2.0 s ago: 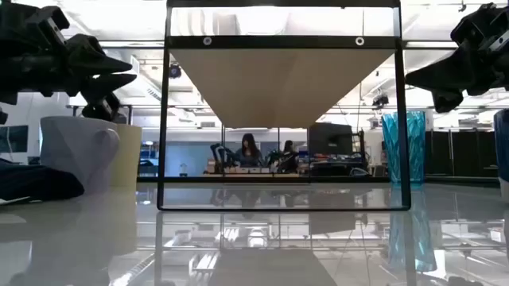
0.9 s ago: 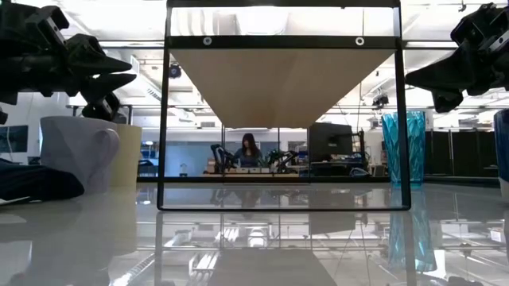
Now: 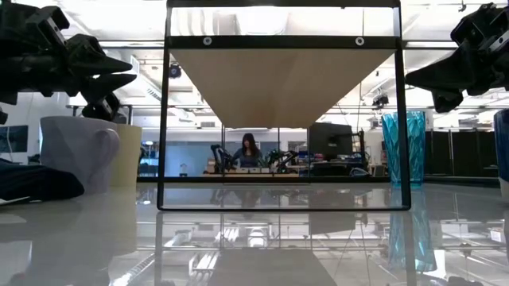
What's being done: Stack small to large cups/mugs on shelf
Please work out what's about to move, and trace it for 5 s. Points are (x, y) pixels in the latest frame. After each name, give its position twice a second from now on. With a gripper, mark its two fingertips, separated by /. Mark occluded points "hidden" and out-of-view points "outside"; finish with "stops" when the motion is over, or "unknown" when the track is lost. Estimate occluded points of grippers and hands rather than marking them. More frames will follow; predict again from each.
robot's left gripper: (130, 74)/(126, 66) (129, 73)/(126, 66) (130, 74)/(126, 66) (130, 74)/(126, 66) (130, 73)/(126, 66) (126, 27)/(121, 20) (119, 6)/outside (119, 6)/outside (124, 18)/(119, 12) (129, 37)/(124, 30) (124, 9)/(119, 2)
robot's right gripper: (405, 79)/(405, 79) (405, 77)/(405, 77) (407, 15)/(407, 15) (409, 8)/(409, 8) outside outside outside outside outside outside outside

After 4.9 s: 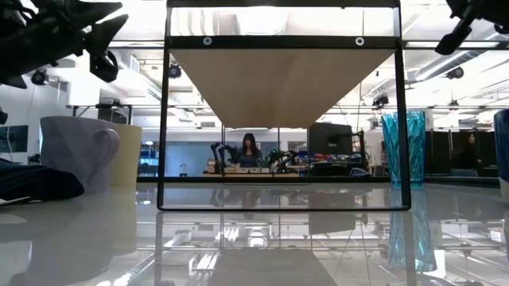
teal translucent tumbler: (404, 149) (404, 149) (404, 149) (404, 149) (404, 149) (404, 149) (404, 149) (404, 149) (405, 149) (388, 114) (368, 72)
robot's left gripper: (124, 11)/(119, 3) (128, 14)/(123, 6) (131, 19)/(127, 11) (133, 21)/(129, 13) (135, 26)/(131, 18) (135, 26)/(131, 18) (135, 27)/(131, 19) (135, 26)/(131, 19) (135, 27)/(131, 19) (135, 26)/(131, 18) (138, 32)/(134, 24)
robot's right gripper: outside outside outside (396, 26)/(402, 30) (436, 44)/(448, 48) (438, 67)/(457, 70) (421, 93)/(440, 93) (415, 117)/(433, 115) (418, 129)/(432, 127) (417, 124)/(417, 124) (394, 62)/(394, 62)

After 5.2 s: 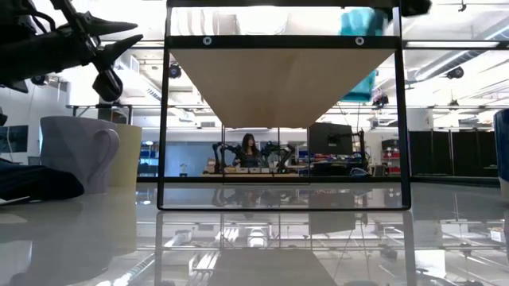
teal translucent tumbler: (360, 55) (301, 58) hidden hidden hidden hidden hidden hidden hidden hidden hidden
robot's right gripper: (373, 39)/(373, 39) (307, 41)/(307, 41) (291, 55)/(291, 55) (291, 54)/(292, 55) (284, 52)/(290, 55) (284, 53)/(290, 56) (297, 35)/(305, 41) outside/(361, 3) (501, 47)/outside outside outside

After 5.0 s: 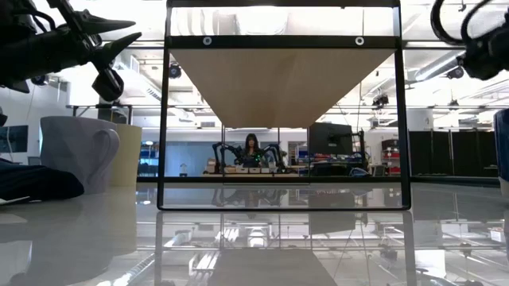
navy mug with tan base: (503, 155) (503, 154) (497, 59) (409, 5) (304, 13) (294, 13) (297, 13) (294, 15) stops
robot's right gripper: outside outside outside outside outside (299, 1)/(299, 2) (294, 1)/(294, 2) (283, 9)/(282, 10) (272, 7)/(269, 10) (268, 2)/(263, 7) outside

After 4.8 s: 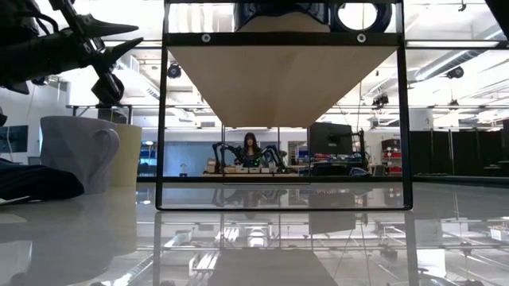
lavender mug: (79, 155) (79, 155) (79, 155) (79, 155) (79, 155) (79, 155) (78, 154) (81, 150) (119, 103) (174, 46) (204, 29)
robot's left gripper: (140, 38)/(137, 30) (146, 38)/(144, 30) (92, 65)/(92, 59) (61, 96)/(67, 88) (64, 121)/(75, 110) (59, 134)/(67, 126) (75, 143)/(79, 139) (77, 140)/(78, 139) (115, 96)/(115, 96) (164, 35)/(164, 35) (199, 19)/(199, 19)
robot's right gripper: outside outside outside outside (301, 4)/(302, 7) (301, 6)/(302, 9) (301, 6)/(302, 9) (301, 6)/(302, 9) (303, 3)/(303, 6) outside (396, 24)/(399, 27)

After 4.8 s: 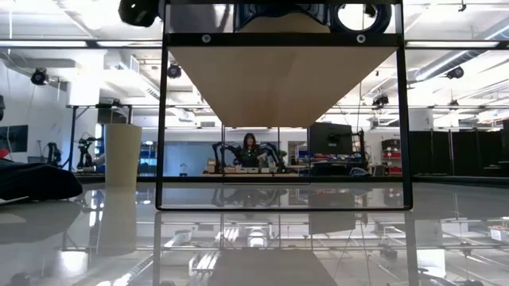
robot's left gripper: (181, 24)/(181, 24) (232, 21)/(232, 21) (241, 17)/(241, 17) (245, 22)/(246, 21) (245, 24)/(246, 23) (249, 24)/(250, 24) (250, 36)/(252, 34) (247, 36)/(254, 31) (215, 20)/(221, 16) (149, 73)/(155, 72) (114, 98)/(120, 98)
robot's right gripper: (367, 14)/(370, 17) (435, 33)/(438, 36) (433, 36)/(435, 40) (418, 41)/(419, 44) (418, 41)/(419, 44) (418, 41)/(420, 44) (419, 41)/(420, 44) stops

